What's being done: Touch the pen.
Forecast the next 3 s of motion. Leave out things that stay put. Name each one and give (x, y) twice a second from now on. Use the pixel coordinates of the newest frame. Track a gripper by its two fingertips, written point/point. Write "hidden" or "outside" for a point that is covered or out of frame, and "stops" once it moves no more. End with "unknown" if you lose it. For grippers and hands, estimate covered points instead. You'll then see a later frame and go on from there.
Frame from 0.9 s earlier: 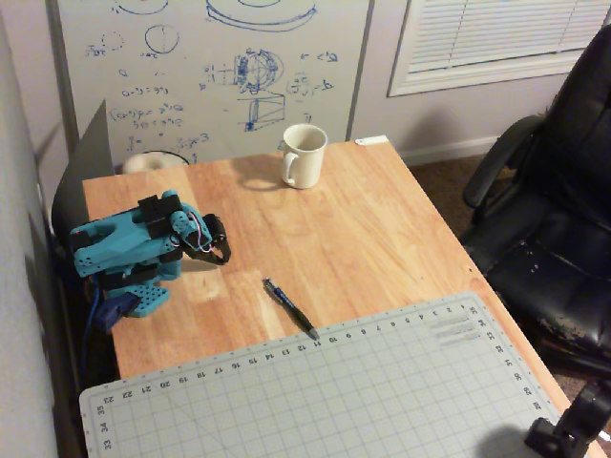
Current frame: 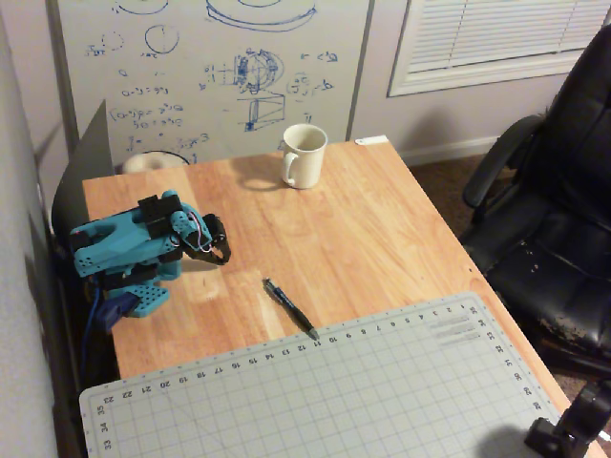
gripper: (222, 264)/(227, 261) (237, 244)/(242, 241) (280, 258)/(285, 256) (294, 283)/(299, 282) (287, 291)/(292, 290) (282, 294)/(286, 292) (282, 294)/(286, 292)

